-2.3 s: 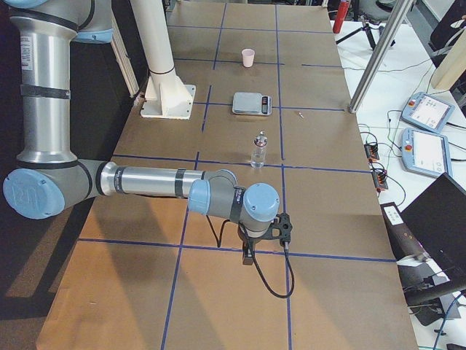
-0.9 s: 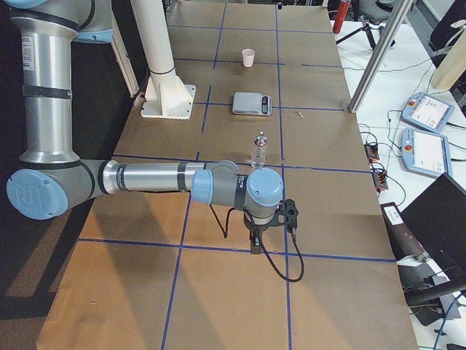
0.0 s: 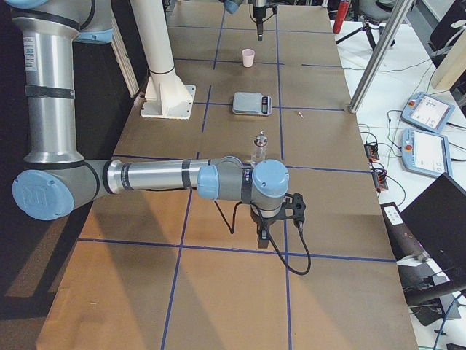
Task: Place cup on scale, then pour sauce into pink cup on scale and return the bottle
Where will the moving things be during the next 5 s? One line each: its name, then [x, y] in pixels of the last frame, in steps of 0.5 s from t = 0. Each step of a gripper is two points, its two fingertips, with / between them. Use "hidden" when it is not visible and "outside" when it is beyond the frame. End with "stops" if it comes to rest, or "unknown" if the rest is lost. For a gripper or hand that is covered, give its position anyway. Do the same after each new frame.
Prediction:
pink cup: [248, 58] [248, 58] [248, 58] [253, 55] [259, 50] [260, 56] [254, 73] [249, 91] [247, 94] [246, 94] hidden
robot's left gripper: [259, 37]/[260, 43] [249, 47]/[251, 53] [247, 51]/[248, 56] [248, 53]/[248, 54] [254, 45]/[254, 45] [259, 53]/[259, 53] [250, 78]/[251, 78] [245, 88]/[246, 88] [243, 90]/[244, 91] [244, 78]/[249, 85] [255, 59]/[261, 65]
robot's right gripper: [261, 215]/[262, 242] [262, 214]/[262, 241] [262, 214]/[262, 241] [262, 214]/[263, 240] [263, 211]/[264, 237] [264, 208]/[265, 234] [265, 207]/[266, 233] [265, 207]/[266, 233] [266, 206]/[267, 232] [274, 192]/[275, 218] [267, 154]/[265, 177]

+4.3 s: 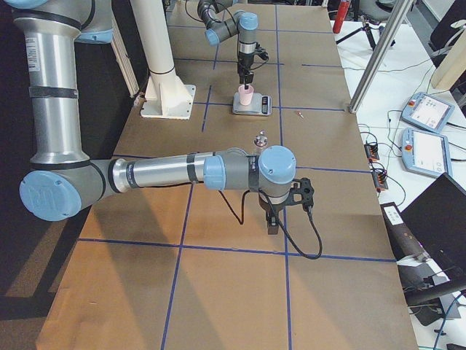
clear glass sauce bottle: [258, 151] [258, 151] [258, 151] [258, 151] [258, 151] [258, 151] [258, 151] [258, 151] [259, 151] [259, 151] [264, 135]
robot's left gripper: [242, 86]/[246, 91] [249, 68]/[255, 75] [263, 47]/[268, 53] [276, 26]/[278, 33] [279, 15]/[279, 23] stops
robot's right gripper: [269, 202]/[271, 228] [273, 174]/[274, 199] [257, 135]/[254, 155] [250, 122]/[245, 139] [245, 130]/[241, 145] [252, 137]/[248, 152] [255, 146]/[252, 159] [257, 148]/[254, 161] [261, 148]/[259, 160] [264, 149]/[262, 161] [270, 146]/[270, 154]

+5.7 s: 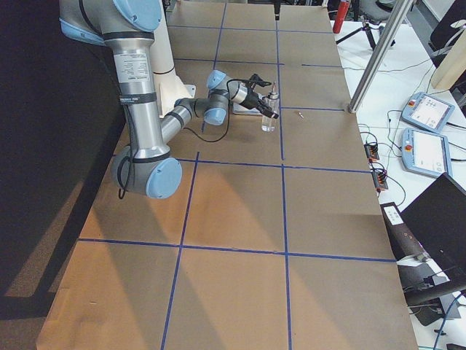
clear glass sauce bottle: [270, 110] [265, 99] [261, 92] [259, 92] [258, 94] [258, 96] [258, 97] [258, 99] [256, 97] [253, 90] [257, 107]
robot's left gripper: [278, 15]/[277, 22] [285, 4]/[281, 12] outside/[284, 5] outside/[284, 6] outside/[284, 7] outside/[284, 7] outside/[284, 6] outside/[285, 5] stops
robot's right gripper: [272, 111]/[277, 116] [267, 94]/[274, 94] [264, 99]/[269, 93] [263, 100]/[266, 89] [263, 98]/[266, 85] [264, 94]/[267, 81] [264, 98]/[266, 85] [262, 103]/[265, 93] [260, 101]/[264, 95] [256, 93]/[261, 93] [257, 99]/[261, 104]

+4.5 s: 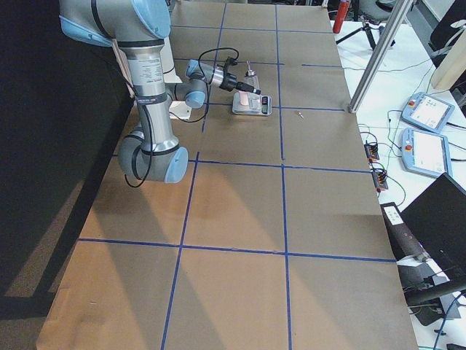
clear glass sauce bottle: [253, 90] [257, 108] [261, 127] [264, 141] [265, 147] [264, 149] [264, 151] stops
robot's right gripper: [256, 93]/[260, 94] [258, 100]/[261, 106] [265, 123]/[267, 133] [270, 141]/[270, 151] [270, 146]/[270, 156] [269, 149]/[269, 159] [269, 151]/[268, 161] [268, 152]/[267, 162] [260, 153]/[259, 167] [243, 152]/[242, 166] [233, 139]/[229, 152]

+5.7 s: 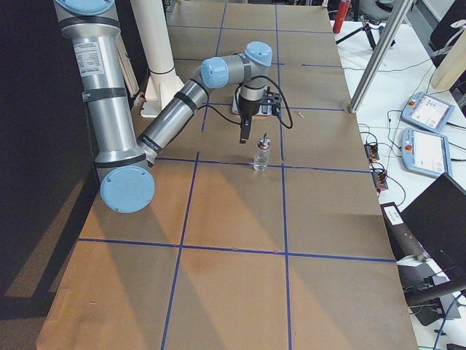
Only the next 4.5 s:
robot's right gripper: [244, 127]/[243, 144] [261, 156]/[263, 177] [262, 193]/[265, 217] [263, 214]/[267, 238] [264, 219]/[268, 243] [266, 220]/[268, 246] stops

